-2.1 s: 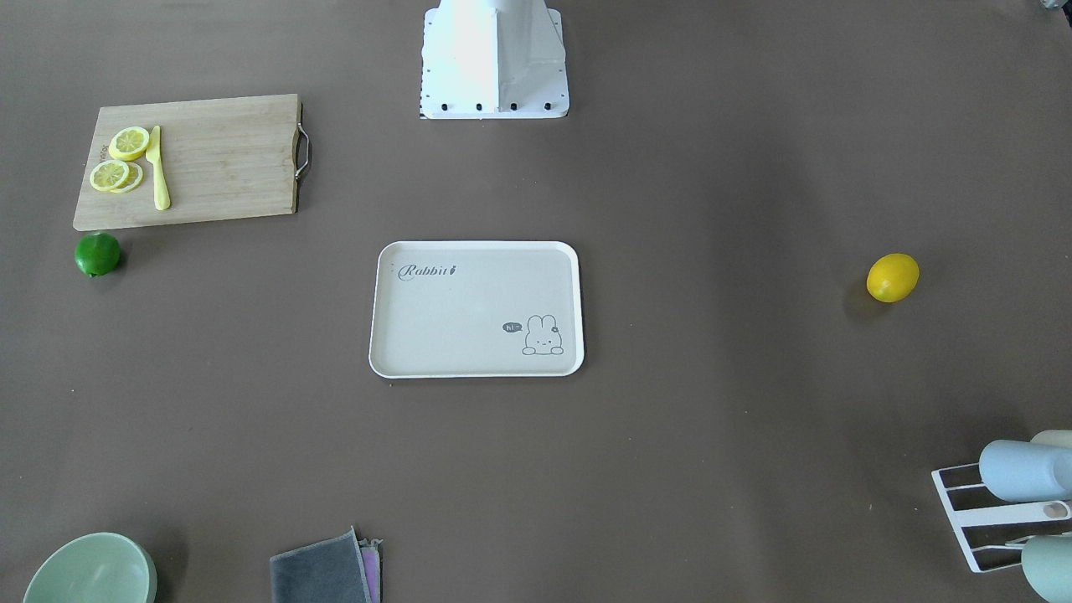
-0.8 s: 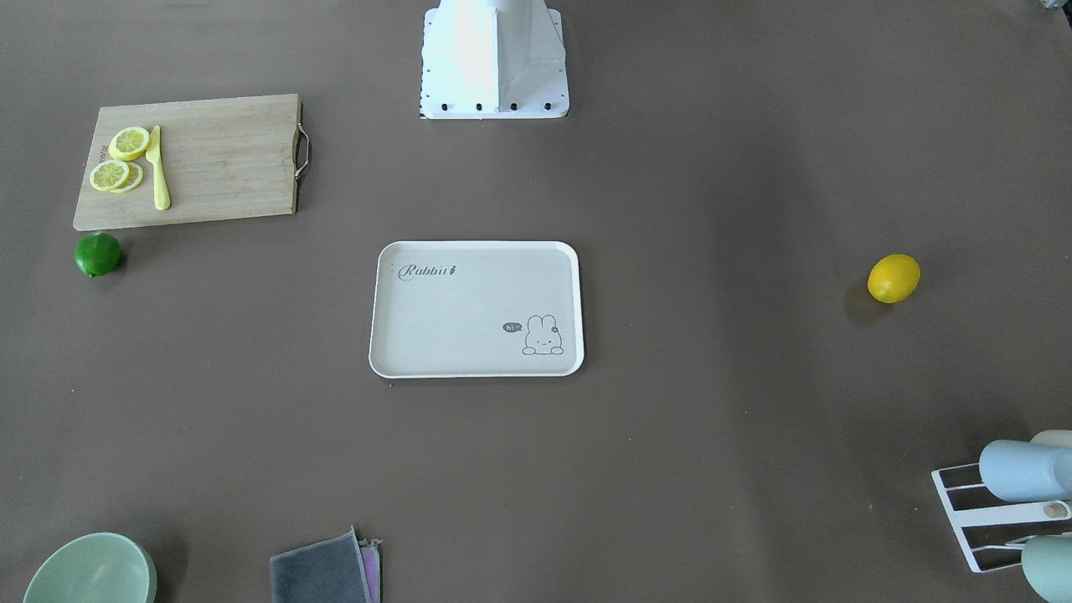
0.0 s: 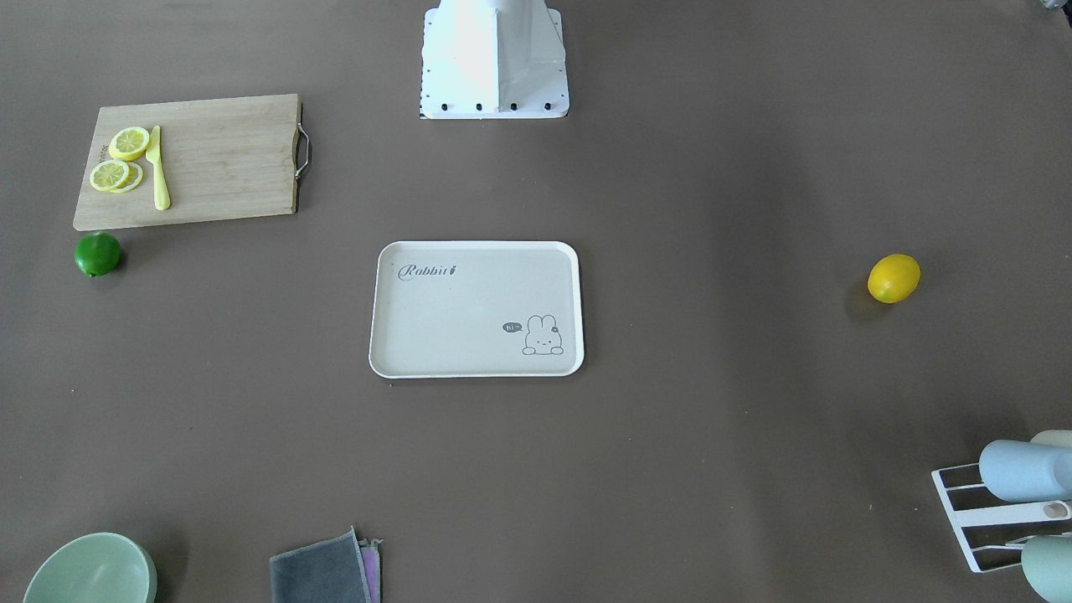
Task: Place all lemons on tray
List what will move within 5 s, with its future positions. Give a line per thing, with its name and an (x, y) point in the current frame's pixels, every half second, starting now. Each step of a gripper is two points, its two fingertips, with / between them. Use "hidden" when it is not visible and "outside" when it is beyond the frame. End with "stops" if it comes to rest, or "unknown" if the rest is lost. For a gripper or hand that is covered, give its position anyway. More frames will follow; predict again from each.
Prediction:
robot's left gripper: outside outside outside outside outside (1070, 295)/(1003, 280) (1026, 303)/(961, 287) (1010, 305)/(946, 288) (996, 305)/(934, 288) (983, 305)/(921, 287) (967, 303)/(907, 285)
robot's right gripper: outside outside outside outside outside outside outside (75, 271)/(11, 287) (100, 257)/(40, 268) (121, 254)/(62, 263) (127, 246)/(70, 255)

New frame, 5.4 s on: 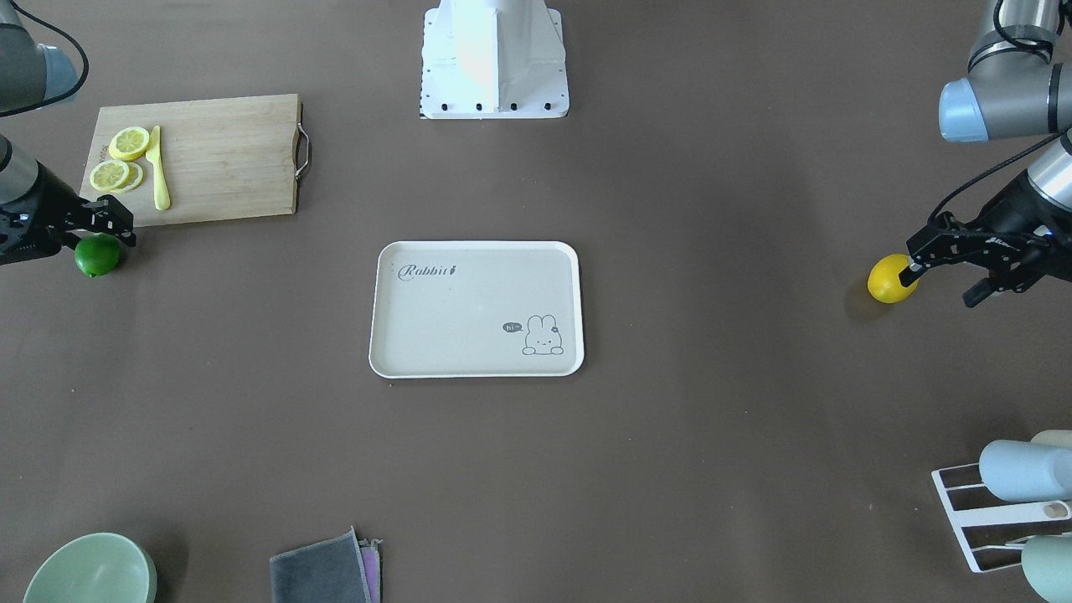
green lime: (97, 255) (97, 252) (109, 243) (151, 247) (212, 255) (248, 258) (284, 261) (306, 267) (326, 274) (345, 280) (383, 297)
yellow lemon: (893, 278) (893, 278) (893, 278) (893, 278) (893, 278) (893, 278) (893, 278) (822, 287) (743, 298) (664, 308) (588, 297)
robot's left gripper: (964, 301)/(904, 282) (962, 302)/(902, 283) (928, 305)/(870, 281) (927, 303)/(871, 268) (918, 296)/(866, 259) (912, 287)/(865, 251) (918, 292)/(873, 257) (896, 292)/(863, 267) (822, 312)/(788, 286) (692, 319)/(654, 299) (596, 303)/(555, 287)
robot's right gripper: (137, 241)/(86, 250) (131, 241)/(98, 249) (141, 232)/(108, 243) (177, 237)/(145, 250) (250, 246)/(218, 257) (289, 253)/(255, 263) (320, 253)/(286, 262) (328, 250)/(294, 259) (342, 249)/(308, 258) (376, 268)/(342, 276) (412, 293)/(379, 299)

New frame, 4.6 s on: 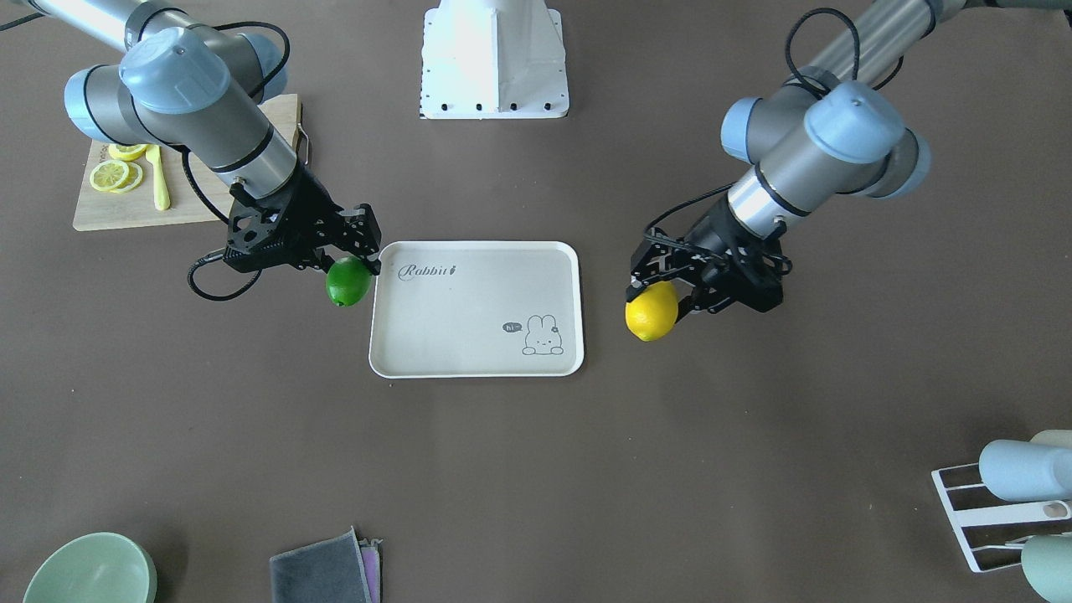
green lime: (348, 281) (389, 300) (410, 305) (428, 310) stops
yellow lemon: (652, 310) (576, 295) (549, 296) (529, 300) stops
robot's left gripper: (669, 316)/(630, 297) (591, 301)/(550, 286) (558, 300)/(517, 286) (549, 305)/(510, 292) (555, 306)/(506, 290) (616, 329)/(555, 307) (765, 333)/(697, 311) (922, 310)/(852, 297) outside/(1056, 246) outside outside
robot's right gripper: (381, 273)/(347, 281) (418, 295)/(386, 300) (435, 296)/(404, 300) (451, 288)/(396, 295) (436, 301)/(378, 307) (327, 323)/(263, 335) (193, 339)/(124, 356) (60, 336)/outside outside outside outside

